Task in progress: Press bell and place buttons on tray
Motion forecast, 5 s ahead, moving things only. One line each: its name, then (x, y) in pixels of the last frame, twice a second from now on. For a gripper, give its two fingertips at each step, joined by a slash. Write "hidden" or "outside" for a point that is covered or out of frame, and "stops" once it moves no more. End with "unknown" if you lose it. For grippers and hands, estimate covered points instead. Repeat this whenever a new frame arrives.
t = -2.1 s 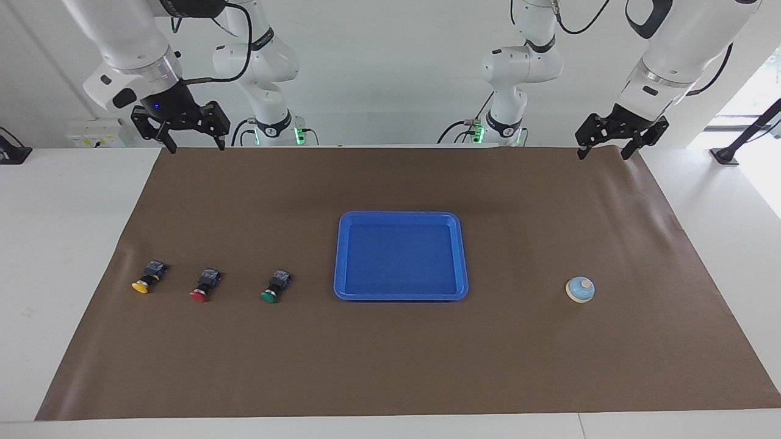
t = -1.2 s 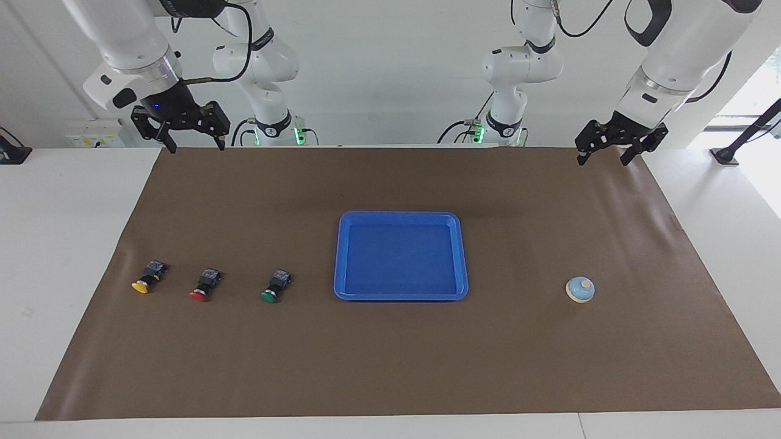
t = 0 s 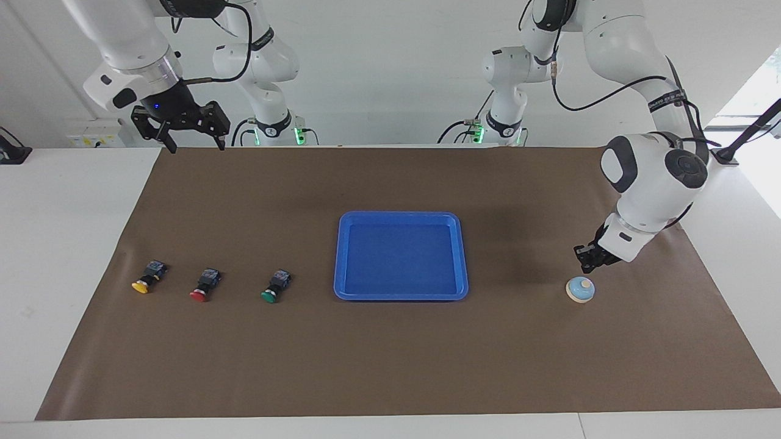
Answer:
robot's left gripper: (591, 269)/(591, 269) (592, 274)/(592, 274) (595, 277)/(595, 277) (592, 281)/(592, 281) (590, 283)/(590, 283) (593, 279)/(595, 279) (600, 228)/(630, 225) (602, 180)/(640, 176) (596, 169)/(634, 165) (598, 160)/(636, 157) (596, 161)/(634, 157)
robot's right gripper: (175, 149)/(220, 146) (175, 149)/(220, 146) (175, 149)/(220, 146) (175, 149)/(220, 146) (175, 149)/(220, 146) (175, 149)/(220, 146) (174, 149)/(219, 146) (170, 149)/(215, 147) (170, 149)/(215, 147) (170, 150)/(215, 148) (195, 181)/(236, 184)

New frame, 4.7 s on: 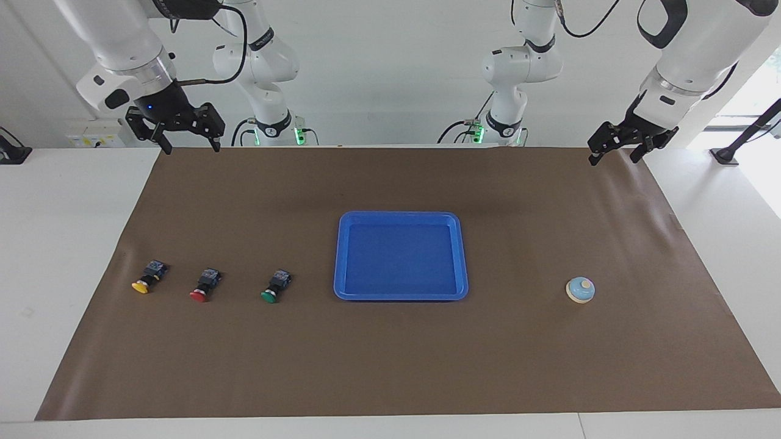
green push button: (276, 287) (276, 287) (276, 287) (276, 287) (276, 287) (276, 288) (278, 283) (337, 261) (366, 259) stops
robot's right gripper: (173, 159)/(217, 159) (213, 202)/(253, 206) (244, 246)/(279, 253) (256, 268)/(289, 274) (261, 280)/(294, 286) (274, 284)/(288, 286) (268, 278)/(284, 280) (333, 247)/(349, 248) (360, 258)/(375, 259) (359, 260)/(373, 261) (353, 253)/(384, 255)

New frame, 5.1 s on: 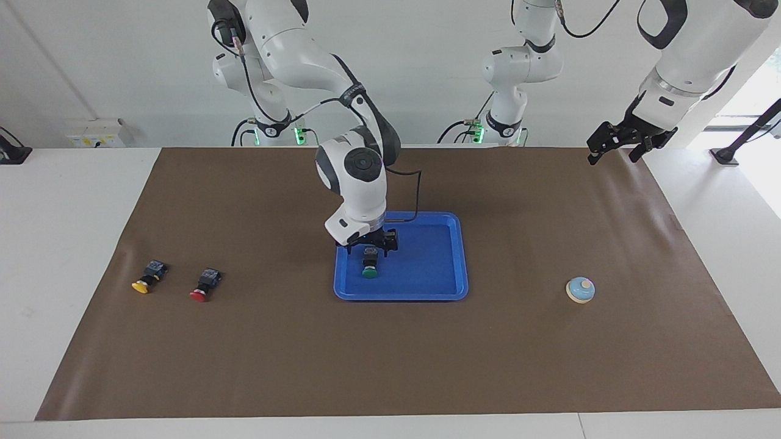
red push button: (205, 285) (205, 285) (205, 285) (205, 285) (205, 285) (206, 287) (235, 281) (328, 259) (387, 250) (399, 255) (398, 257)
robot's right gripper: (350, 252)/(383, 255) (263, 257)/(300, 267) (181, 266)/(217, 274) (181, 278)/(215, 284) (191, 282)/(222, 287) (201, 285)/(216, 288) (228, 279)/(246, 280) (327, 256)/(345, 259) (387, 247)/(403, 249) (391, 257)/(406, 258) (389, 256)/(405, 258)

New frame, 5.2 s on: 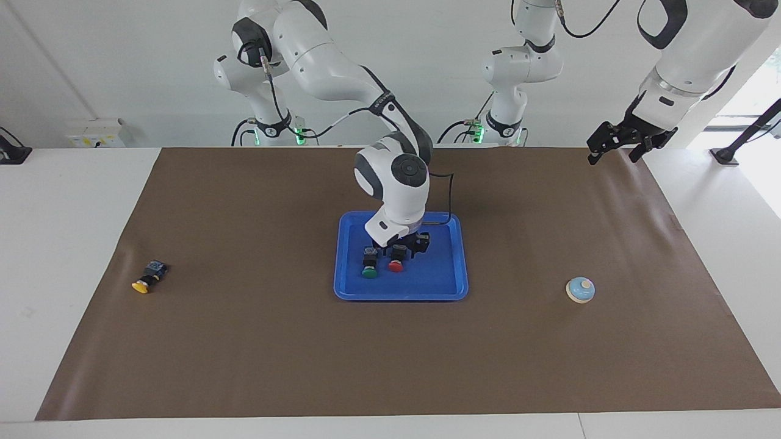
yellow push button: (149, 277) (149, 277) (149, 277) (149, 277) (149, 277) (149, 277) (149, 277) (165, 279) (238, 275) (355, 253) (410, 245)
robot's right gripper: (386, 254)/(410, 256) (364, 250)/(399, 257) (260, 259)/(298, 268) (155, 266)/(194, 274) (126, 273)/(162, 279) (129, 273)/(163, 279) (144, 276)/(161, 278) (156, 277)/(171, 279) (247, 271)/(263, 274) (363, 246)/(378, 249) (414, 238)/(429, 239)

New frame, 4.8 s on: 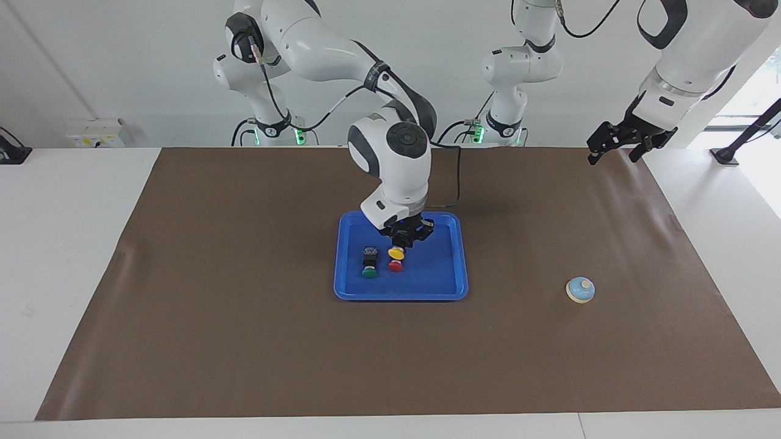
yellow push button: (400, 244) (421, 246) (430, 248) stops
robot's left gripper: (596, 160)/(635, 156) (596, 160)/(635, 156) (596, 160)/(635, 156) (596, 160)/(635, 156) (596, 160)/(635, 156) (596, 160)/(635, 156) (596, 160)/(635, 156) (596, 160)/(635, 156) (596, 160)/(635, 156) (599, 169)/(629, 166) (601, 227)/(601, 226)
robot's right gripper: (397, 242)/(412, 244) (424, 242)/(438, 243) (423, 249)/(437, 249) (408, 246)/(441, 249) (342, 263)/(378, 272) (237, 262)/(278, 264) (174, 238)/(217, 237) (153, 191)/(197, 191) (155, 171)/(199, 172) (155, 170)/(198, 171) (153, 162)/(197, 163)

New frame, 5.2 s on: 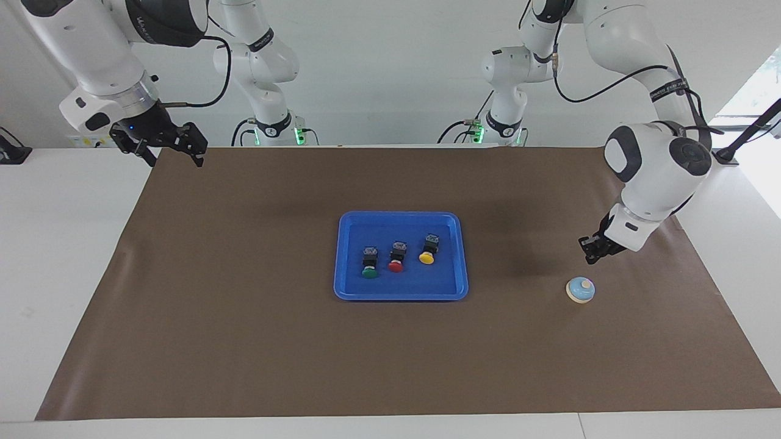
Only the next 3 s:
robot's left gripper: (596, 252)/(597, 252) (594, 276)/(594, 276) (598, 282)/(598, 282) (597, 287)/(597, 287) (607, 258)/(612, 258) (613, 183)/(648, 179) (610, 161)/(647, 157)

